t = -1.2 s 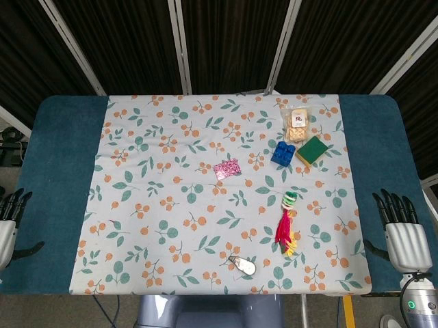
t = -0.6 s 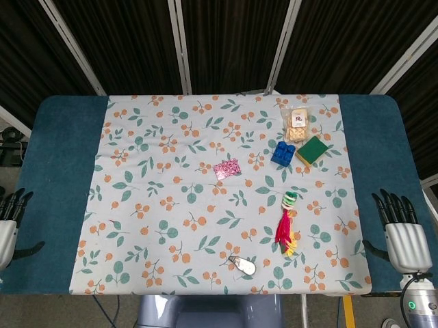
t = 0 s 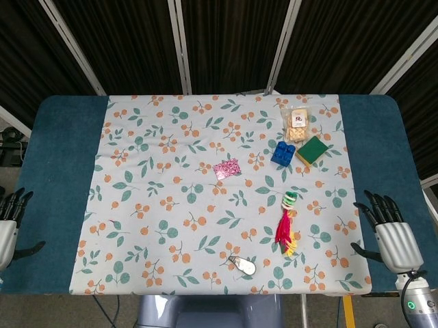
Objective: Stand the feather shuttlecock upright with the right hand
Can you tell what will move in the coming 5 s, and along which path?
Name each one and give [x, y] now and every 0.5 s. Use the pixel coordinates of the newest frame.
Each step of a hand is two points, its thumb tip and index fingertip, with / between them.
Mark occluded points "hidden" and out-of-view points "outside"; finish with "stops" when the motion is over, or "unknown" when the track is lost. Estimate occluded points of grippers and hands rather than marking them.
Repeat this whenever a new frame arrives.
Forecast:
colorful feather shuttlecock: [287, 227] [287, 227] [287, 227] [287, 227] [287, 227] [286, 227] [286, 227] [285, 226] [283, 227] [279, 223] [283, 213]
right hand: [351, 243]/[354, 203] [327, 250]/[318, 221] [307, 257]/[291, 234] [294, 255]/[280, 235] [289, 246]/[278, 230] [286, 243]/[276, 230] [282, 239]/[275, 230] [278, 236]/[274, 232] [274, 236]/[271, 232] [270, 229]/[268, 226] [279, 212]/[279, 208]

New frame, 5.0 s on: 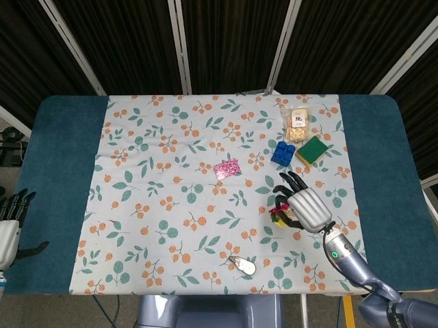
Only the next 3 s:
colorful feather shuttlecock: [283, 213] [287, 206] [293, 201] [299, 199] [305, 200] stops
right hand: [279, 212]/[279, 208] [285, 204]/[285, 201] [296, 198]/[295, 193] [309, 195]/[305, 173] [327, 192]/[323, 153] [353, 205]/[357, 162] [372, 227]/[381, 184]

